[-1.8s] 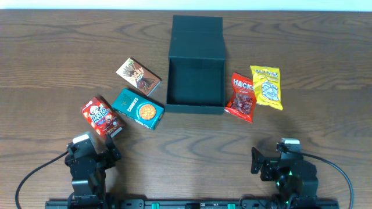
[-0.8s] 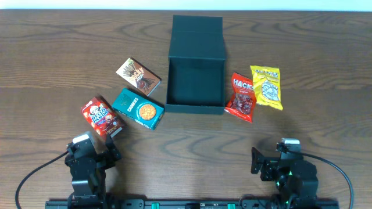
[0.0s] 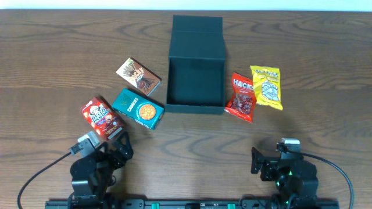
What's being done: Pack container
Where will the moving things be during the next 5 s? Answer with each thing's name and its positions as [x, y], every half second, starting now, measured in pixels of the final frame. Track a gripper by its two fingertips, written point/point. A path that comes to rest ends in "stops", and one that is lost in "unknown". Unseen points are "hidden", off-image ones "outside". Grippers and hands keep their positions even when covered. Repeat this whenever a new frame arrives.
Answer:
teal Chunkies cookie box: [138, 109] [138, 109] [138, 109] [138, 109] [138, 109] [138, 109] [138, 109] [137, 110] [136, 111] [134, 97] [167, 67]
robot's left gripper: [107, 143]/[127, 133] [119, 129]/[130, 121] [117, 126]/[134, 106] [132, 118]/[147, 96] [138, 116]/[150, 94] [132, 120]/[147, 98] [133, 119]/[148, 99] [134, 123]/[149, 103] [132, 122]/[147, 106] [127, 105]/[144, 92] [157, 67]/[177, 61]

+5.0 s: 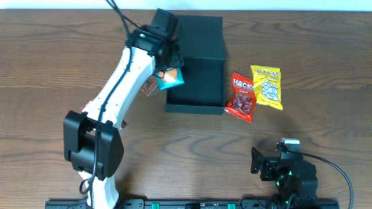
teal Chunkies cookie box: [167, 67] [192, 69] [203, 77] [208, 84] [210, 86] stops
robot's left gripper: [157, 67]/[177, 61] [185, 64]/[204, 61] [195, 75]/[214, 76] [200, 83]/[218, 83] [197, 81]/[212, 81] [184, 85]/[184, 85] [196, 90]/[197, 90] [193, 90]/[193, 90] [139, 33]/[140, 33] [128, 70]/[144, 52] [131, 83]/[146, 65]

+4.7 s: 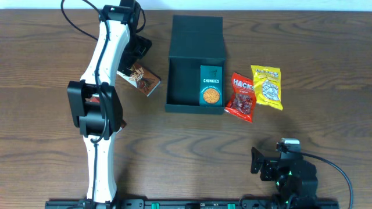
brown Pocky box: [138, 77] [138, 77] [138, 77] [138, 77] [138, 77] [138, 77] [139, 76] [139, 66] [164, 59] [179, 67] [186, 78]
robot's left gripper: [128, 75]/[142, 56] [133, 86]/[148, 69] [133, 86]/[149, 69] [130, 86]/[147, 69] [131, 85]/[148, 69] [131, 88]/[148, 72] [132, 85]/[148, 72] [132, 76]/[148, 66] [154, 56]/[174, 50] [180, 65]/[202, 66] [173, 76]/[198, 78]

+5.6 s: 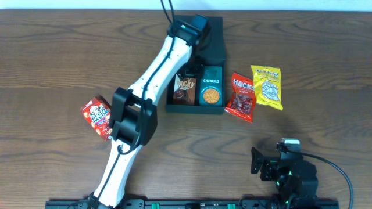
red Hello Panda box: [102, 118] [102, 118] [102, 118] [102, 118] [103, 117] [104, 116] [111, 97] [141, 78] [188, 70] [211, 71] [211, 78]
robot's left gripper: [171, 75]/[193, 76] [94, 61]/[121, 48] [88, 119]/[117, 100] [97, 144]/[117, 122] [99, 135]/[118, 117] [101, 129]/[119, 113] [100, 121]/[116, 108] [148, 70]/[166, 64] [192, 71]/[211, 72] [199, 80]/[217, 81] [197, 87]/[223, 87]

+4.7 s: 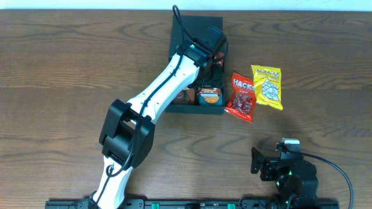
red Hello Panda box: [212, 74] [211, 82] stops
robot's left gripper: [202, 84]/[220, 84] [197, 87]/[222, 87] [204, 82]/[214, 82] [214, 86]/[214, 86] [214, 89]/[214, 89] [203, 76]/[204, 76] [162, 57]/[162, 57] [144, 52]/[145, 52] [132, 51]/[136, 50] [120, 51]/[147, 47] [119, 50]/[148, 46]
robot's right gripper: [253, 149]/[281, 149] [253, 149]/[281, 149] [253, 149]/[281, 149] [253, 149]/[281, 149] [253, 149]/[281, 149] [253, 149]/[281, 149] [253, 149]/[281, 149] [253, 148]/[281, 149] [252, 129]/[265, 137] [250, 118]/[266, 126] [261, 78]/[286, 88]

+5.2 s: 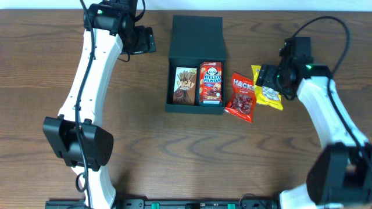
yellow Hacks candy bag: [267, 87] [268, 87] [272, 83] [253, 68] [211, 61] [190, 78] [184, 83] stops
robot's left gripper: [119, 50]/[148, 46] [119, 51]/[148, 47] [119, 52]/[147, 48] [96, 62]/[124, 56] [60, 74]/[88, 64] [63, 74]/[91, 64] [63, 74]/[91, 64] [63, 74]/[91, 64] [63, 73]/[91, 62] [64, 72]/[93, 62] [66, 73]/[94, 62]
robot's right gripper: [259, 79]/[282, 86] [261, 92]/[272, 94] [268, 89]/[268, 89] [266, 58]/[266, 58] [200, 71]/[200, 71] [186, 86]/[186, 86] [177, 85]/[187, 84] [181, 85]/[193, 82] [249, 70]/[264, 71] [236, 95]/[250, 97] [233, 97]/[244, 99]

